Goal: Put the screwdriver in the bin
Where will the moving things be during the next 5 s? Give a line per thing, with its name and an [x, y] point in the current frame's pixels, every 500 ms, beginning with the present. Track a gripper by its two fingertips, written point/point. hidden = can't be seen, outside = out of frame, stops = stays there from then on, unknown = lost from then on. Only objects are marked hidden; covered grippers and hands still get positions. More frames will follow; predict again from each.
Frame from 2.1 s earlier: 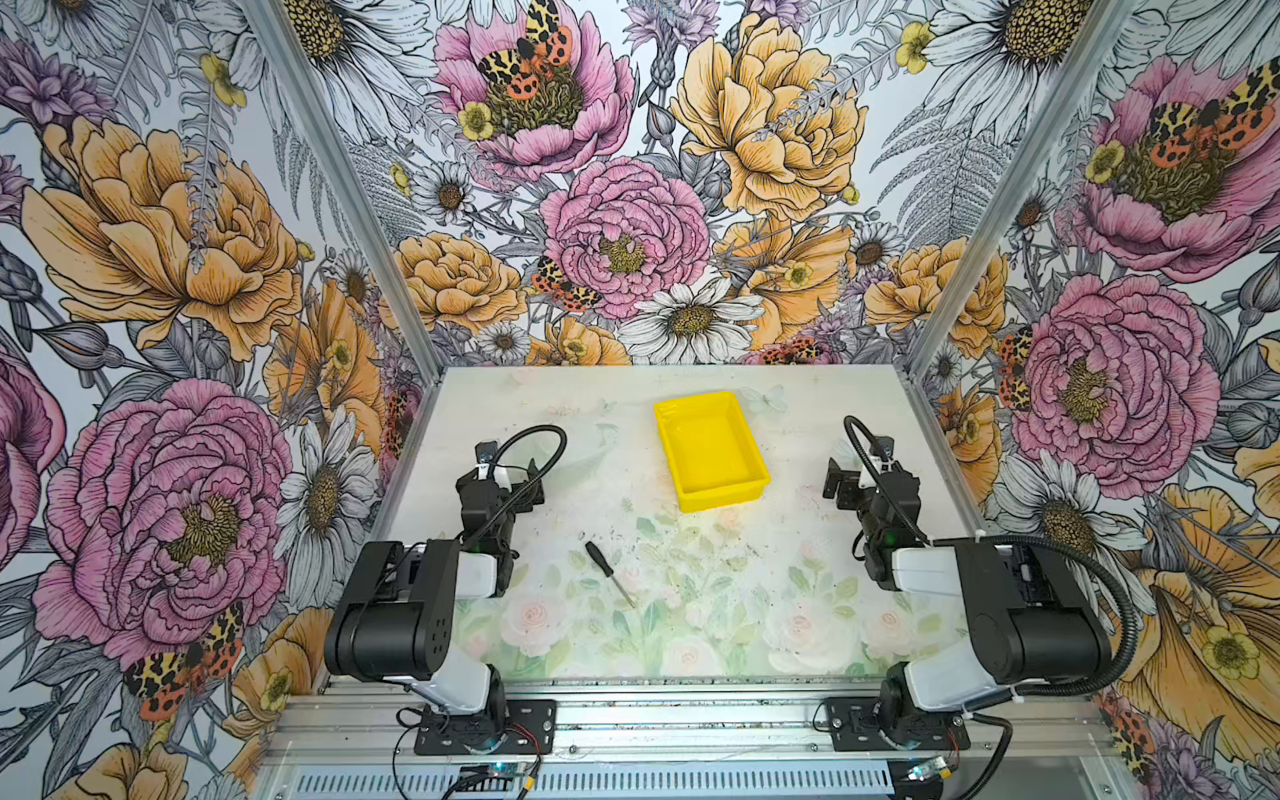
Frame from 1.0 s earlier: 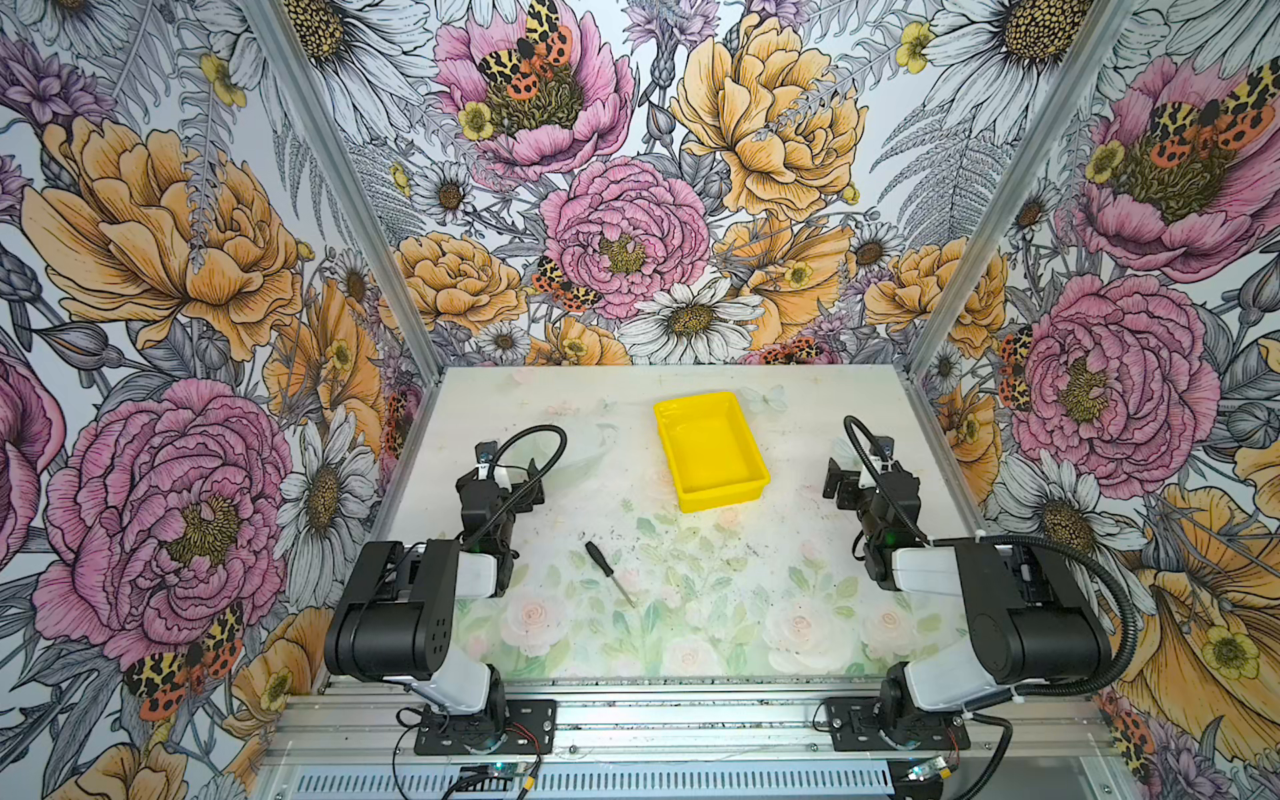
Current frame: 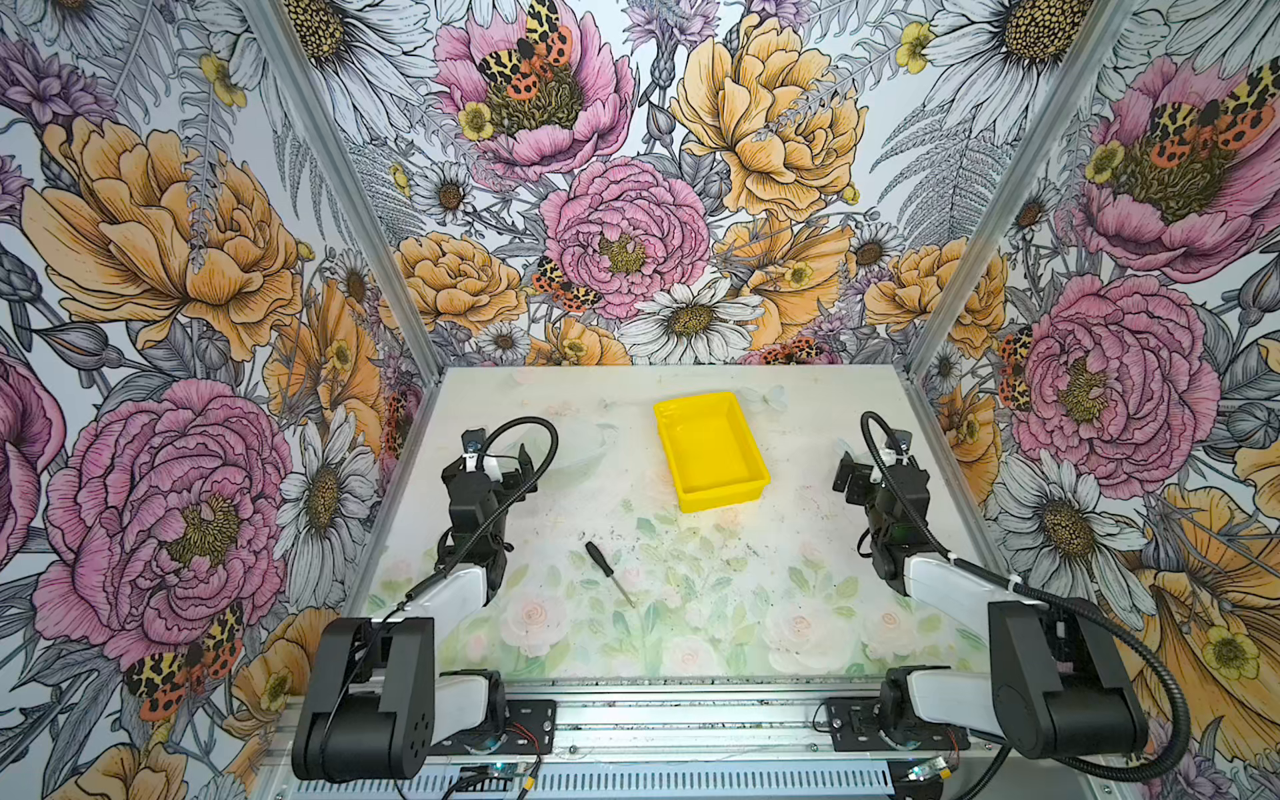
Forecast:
black-handled screwdriver: [608, 570] [608, 570] [608, 570] [608, 570] [608, 570] [608, 570] [607, 571] [612, 565] [631, 528] [660, 462] [686, 449]
left gripper: [480, 482]/[530, 482] [500, 478]/[550, 480] [521, 478]/[564, 481] [556, 521]/[596, 516] [579, 554]/[617, 542] [585, 563]/[620, 551] [590, 562]/[613, 555] [600, 552]/[614, 548] [620, 515]/[634, 511] [650, 452]/[664, 448] [678, 439]/[692, 437]
right gripper: [838, 482]/[884, 482] [828, 484]/[872, 484] [787, 518]/[824, 509] [762, 533]/[790, 516] [751, 534]/[779, 518] [755, 537]/[783, 520] [756, 538]/[784, 520] [760, 536]/[788, 518] [770, 529]/[798, 511] [781, 521]/[807, 504] [782, 520]/[810, 504]

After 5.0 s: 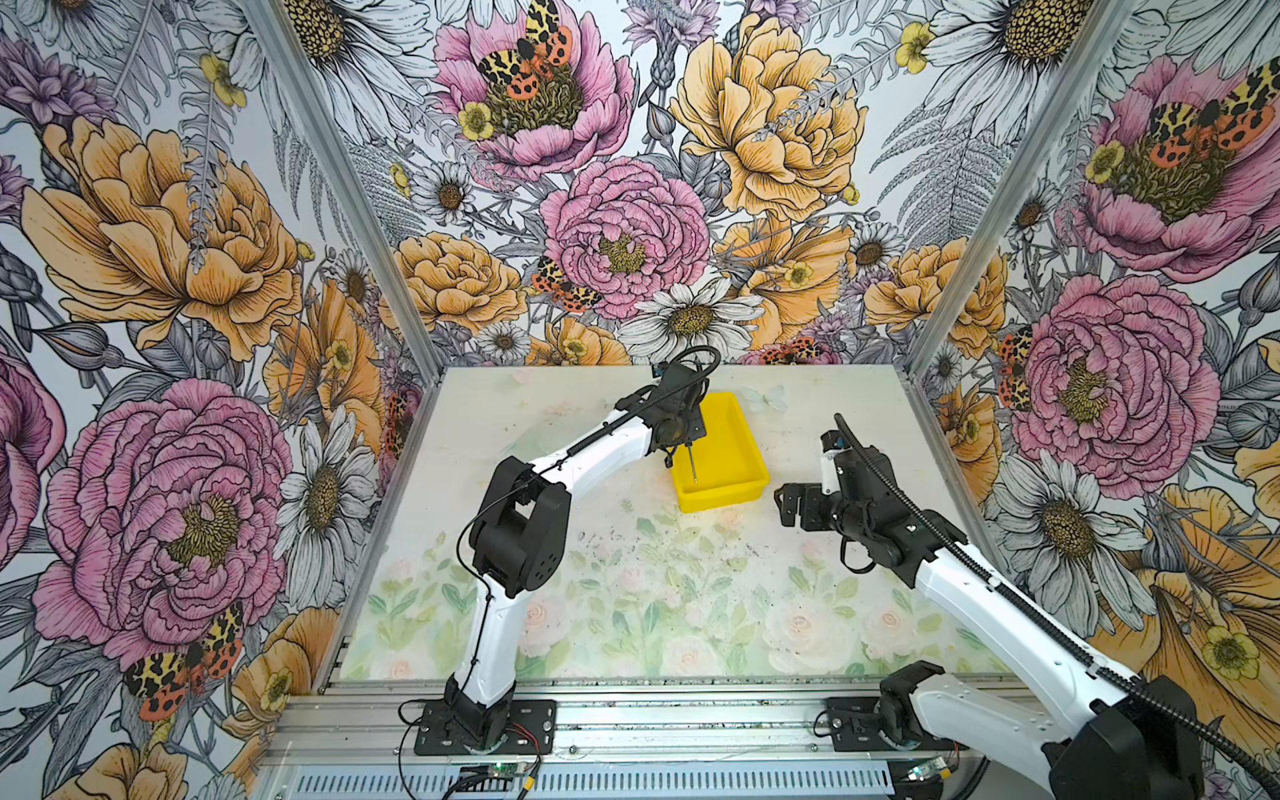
left gripper: [680, 438]/[694, 436] [692, 450]/[706, 448] [692, 452]/[712, 449] [689, 448]/[719, 445] [664, 462]/[698, 461] [597, 491]/[634, 492] [534, 510]/[575, 512] [499, 524]/[544, 526] [491, 509]/[539, 510] [489, 496]/[538, 496] [484, 490]/[534, 490]
right gripper: [782, 520]/[810, 504] [786, 524]/[814, 508] [791, 525]/[819, 509] [797, 525]/[825, 509] [804, 527]/[834, 512] [819, 534]/[854, 525] [831, 540]/[872, 536] [832, 540]/[877, 539] [830, 522]/[876, 522] [828, 506]/[875, 506] [824, 490]/[872, 490]

